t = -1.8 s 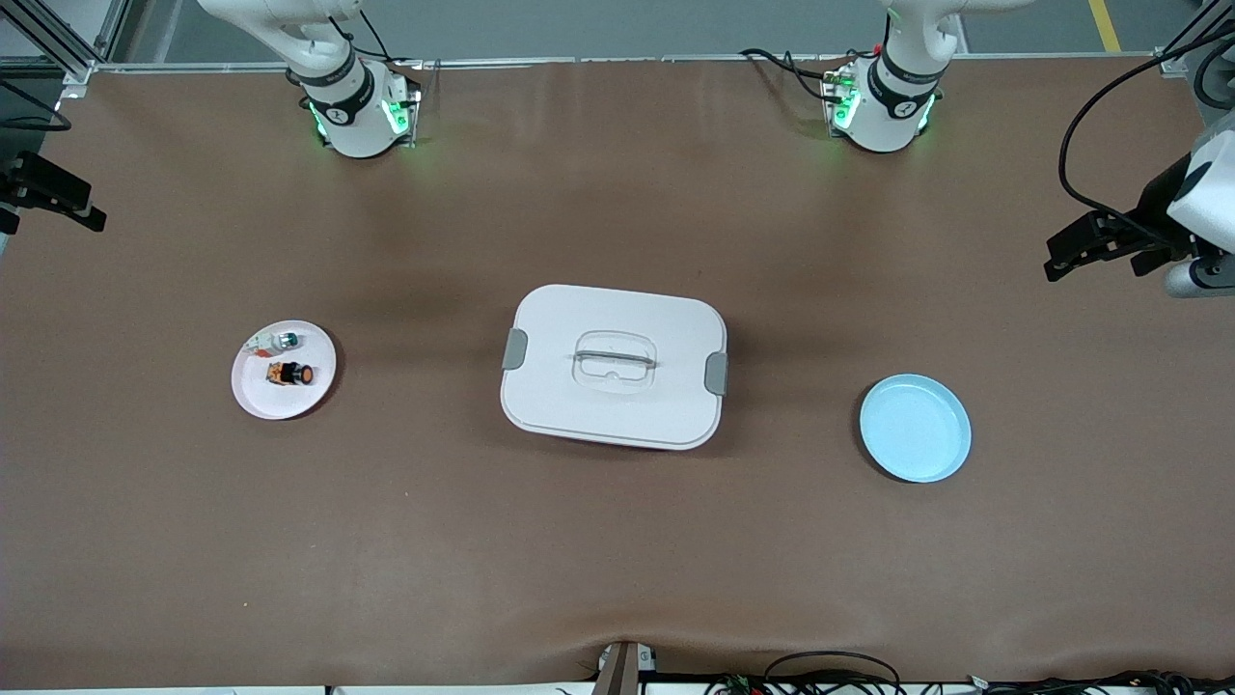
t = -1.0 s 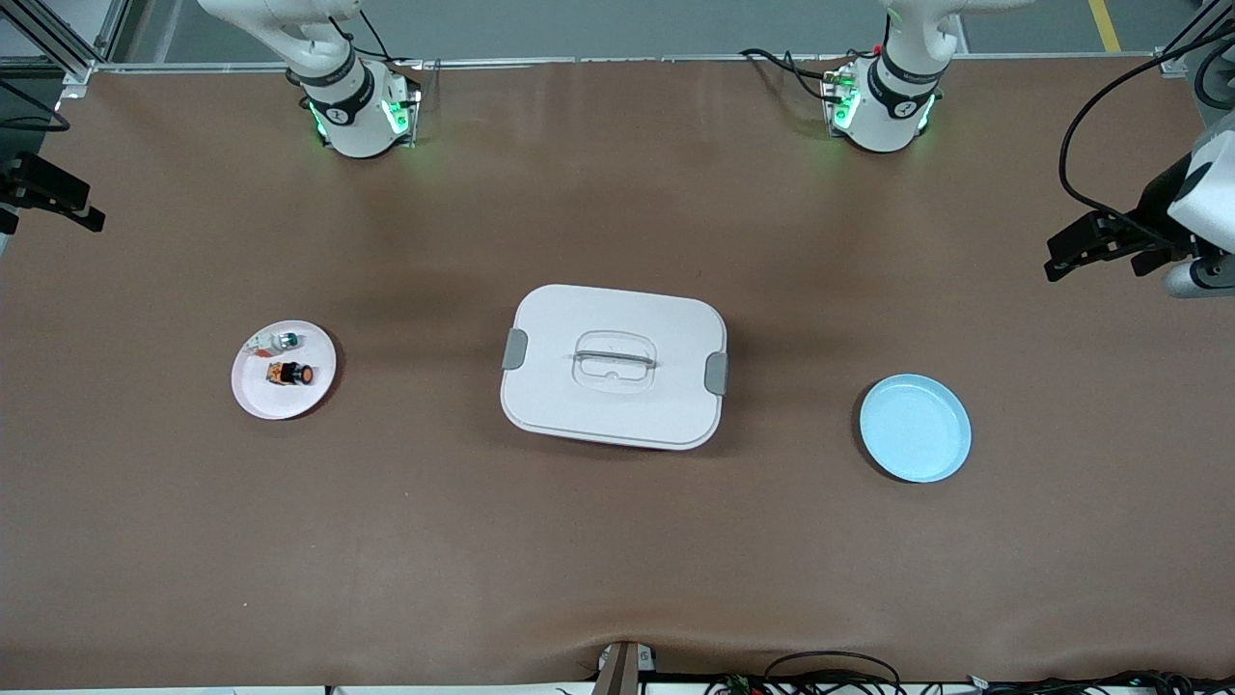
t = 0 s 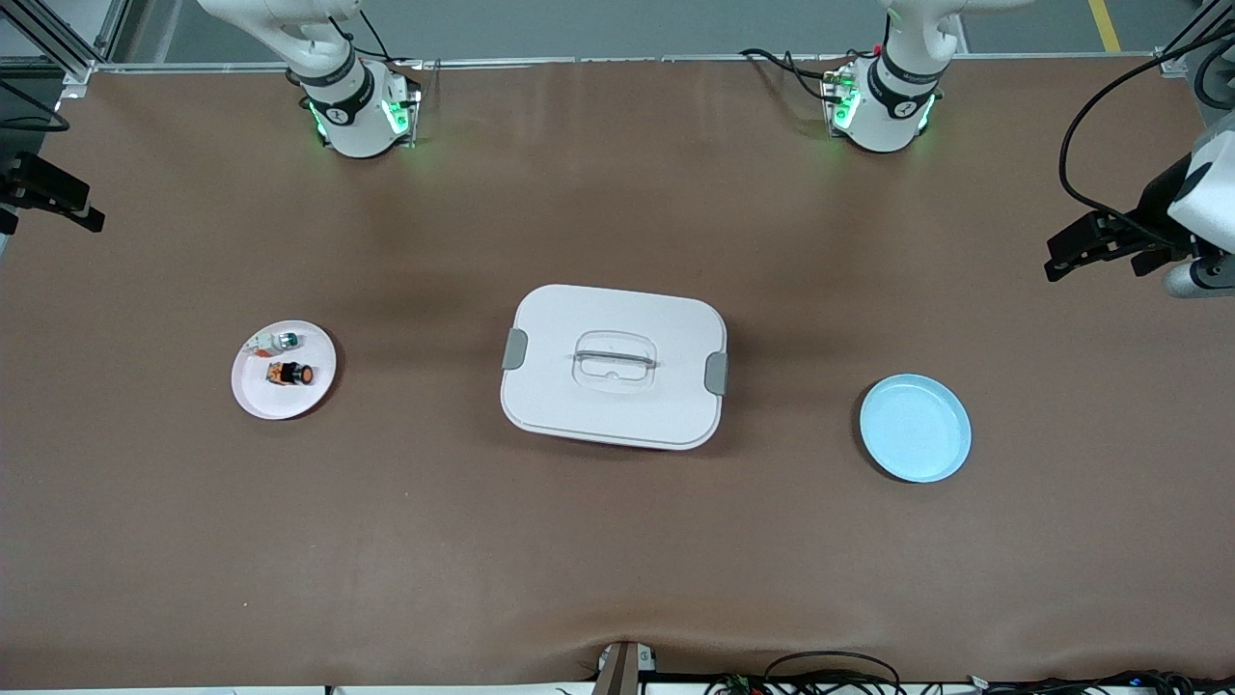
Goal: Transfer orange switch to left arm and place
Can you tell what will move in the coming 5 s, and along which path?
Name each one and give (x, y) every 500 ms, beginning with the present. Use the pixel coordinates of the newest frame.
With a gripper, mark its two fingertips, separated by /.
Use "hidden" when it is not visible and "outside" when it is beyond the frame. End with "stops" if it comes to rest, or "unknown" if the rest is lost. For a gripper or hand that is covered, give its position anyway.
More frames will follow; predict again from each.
robot's right gripper: (19, 227)/(99, 225) (19, 227)/(99, 225) (12, 233)/(94, 231) (10, 234)/(92, 232) (11, 240)/(93, 238) (75, 290)/(146, 289) (102, 324)/(169, 325) (141, 342)/(200, 345) (183, 356)/(235, 360) (217, 369)/(266, 373) (241, 377)/(288, 381)

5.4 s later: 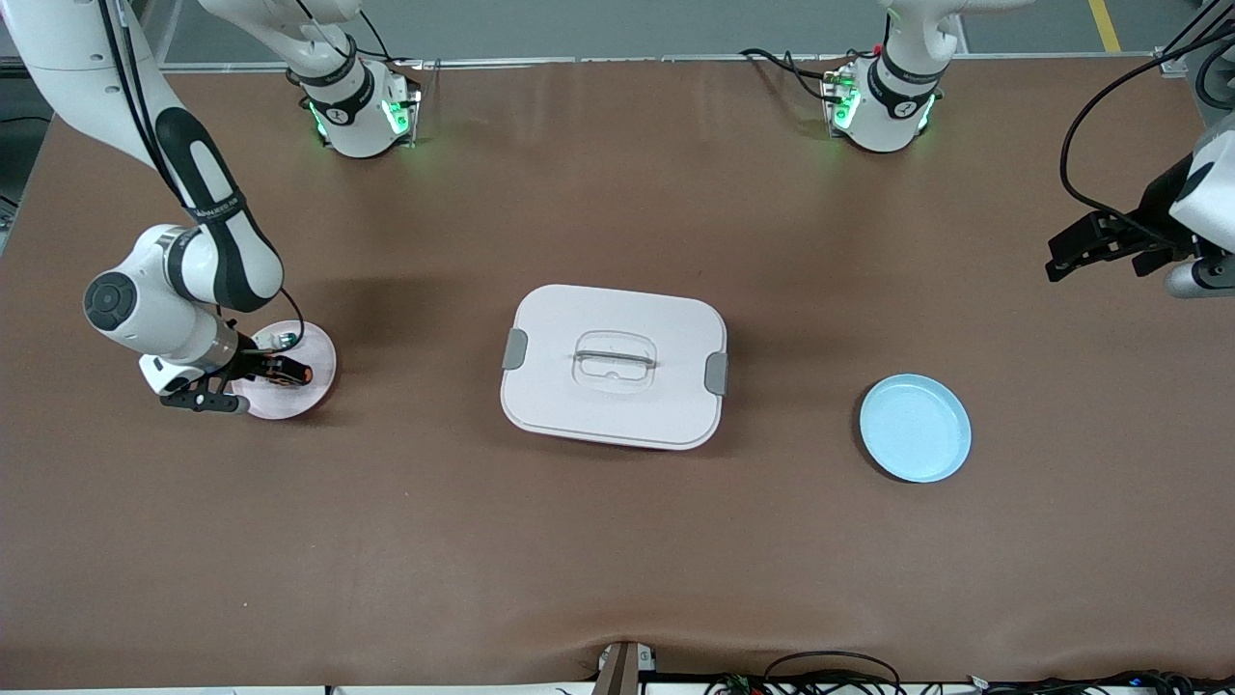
orange and black switch: (289, 375) (289, 375) (289, 375) (289, 375) (289, 375) (288, 375) (296, 370) (332, 363) (384, 361) (445, 360) (498, 362)
robot's left gripper: (1053, 275)/(1132, 270) (1053, 275)/(1132, 270) (1053, 275)/(1132, 270) (1053, 275)/(1132, 270) (1053, 275)/(1132, 270) (1055, 267)/(1135, 266) (1001, 236)/(1068, 250) (879, 193)/(936, 230) (711, 245)/(768, 277) (577, 284)/(631, 310) (536, 320)/(587, 336)
robot's right gripper: (252, 375)/(299, 379) (260, 372)/(306, 375) (263, 369)/(309, 373) (264, 370)/(309, 373) (270, 373)/(305, 375) (271, 372)/(304, 375) (269, 364)/(301, 372) (316, 352)/(342, 370) (379, 346)/(400, 378) (451, 332)/(470, 374) (498, 354)/(510, 401)

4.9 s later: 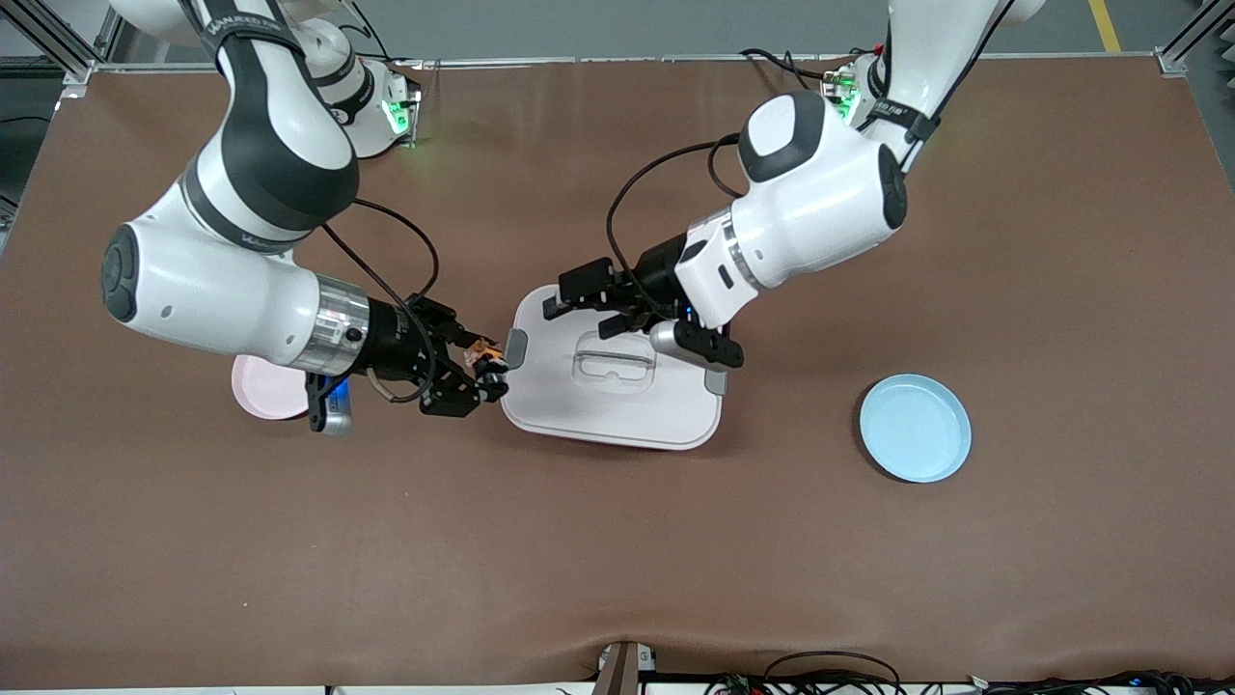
orange and black switch: (488, 359) (522, 371) (545, 371) (561, 374) (569, 382) (569, 390) (573, 405) (623, 374) (728, 333) (850, 300) (944, 290)
robot's left gripper: (546, 311)/(597, 329) (517, 329)/(567, 344) (540, 363)/(588, 377) (533, 363)/(581, 378) (539, 372)/(565, 383) (542, 375)/(560, 382) (546, 380)/(563, 386) (577, 359)/(594, 367) (715, 293)/(732, 304) (829, 261)/(849, 271) (918, 261)/(942, 261)
robot's right gripper: (485, 348)/(498, 393) (523, 364)/(532, 413) (547, 352)/(558, 400) (560, 360)/(569, 408) (565, 367)/(573, 416) (565, 367)/(573, 417) (549, 362)/(562, 426) (468, 370)/(494, 427) (361, 367)/(405, 405) (262, 353)/(323, 371) (178, 327)/(245, 331)

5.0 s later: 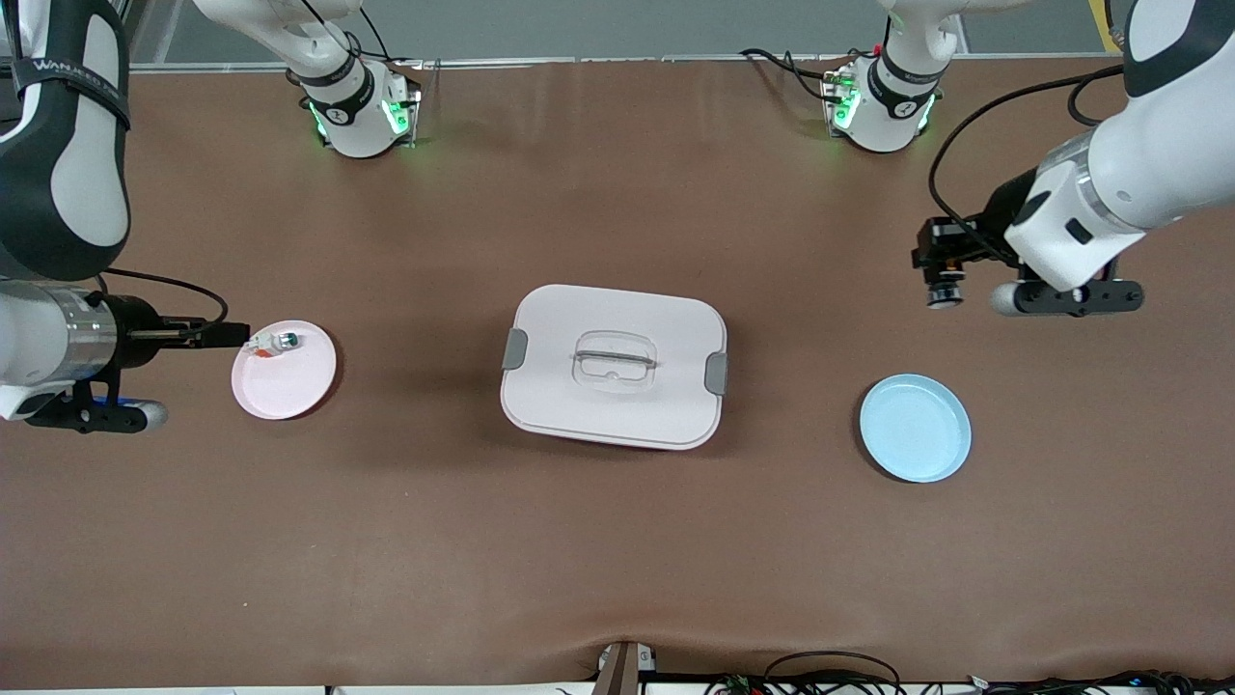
orange and black switch: (944, 290) (1011, 306) (1048, 364) (1005, 397) (964, 404) (945, 420) (931, 427) (925, 427) stops
robot's left gripper: (918, 261)/(942, 261) (970, 292)/(986, 274) (1020, 364)/(1024, 341) (980, 400)/(979, 379) (951, 406)/(951, 387) (930, 426)/(929, 407) (915, 432)/(913, 415) (902, 436)/(901, 419) (899, 434)/(898, 417) (902, 437)/(902, 414) (911, 456)/(908, 406)
robot's right gripper: (178, 327)/(245, 331) (169, 321)/(238, 324) (151, 320)/(221, 325) (100, 279)/(176, 286) (89, 264)/(167, 272) (93, 266)/(171, 273) (90, 257)/(167, 264) (85, 258)/(162, 265) (75, 245)/(152, 251) stops

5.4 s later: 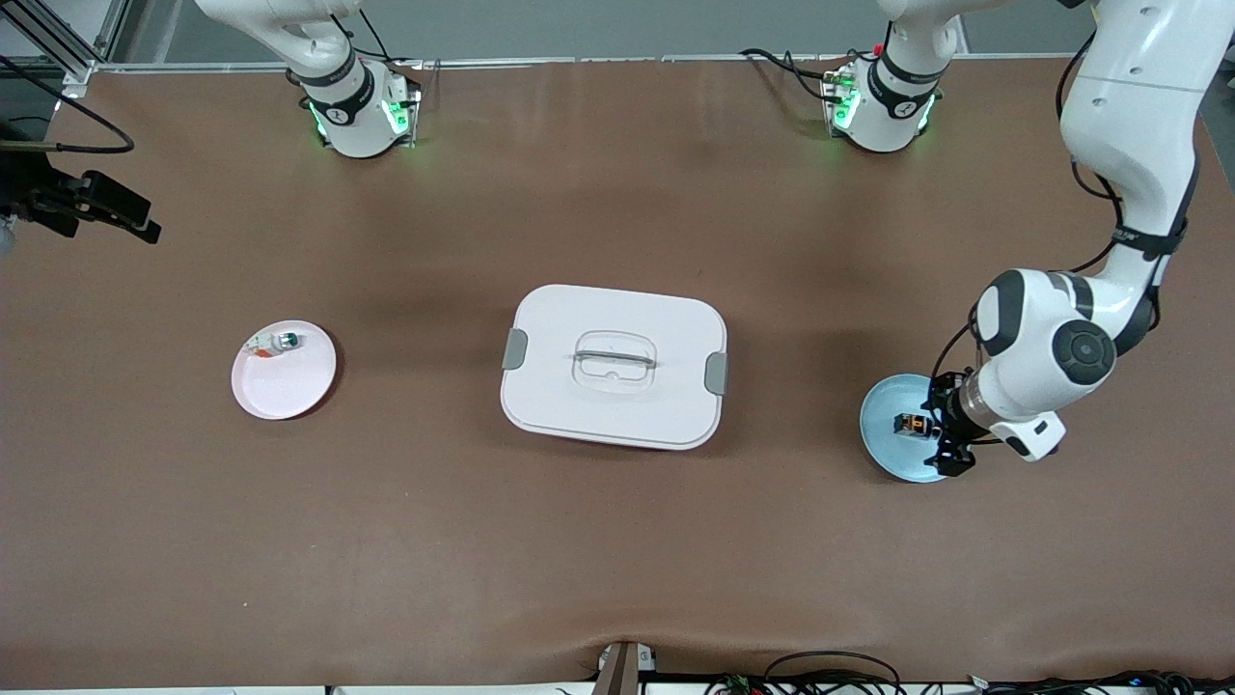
robot's left gripper: (932, 461)/(928, 410) (936, 439)/(960, 398) (918, 413)/(970, 410) (960, 411)/(1017, 407) (1009, 376)/(1072, 371) (1044, 337)/(1115, 333) (1048, 321)/(1123, 319) (1058, 296)/(1134, 294) (1069, 295)/(1147, 293) (1059, 283)/(1138, 281) (1059, 282)/(1140, 281)

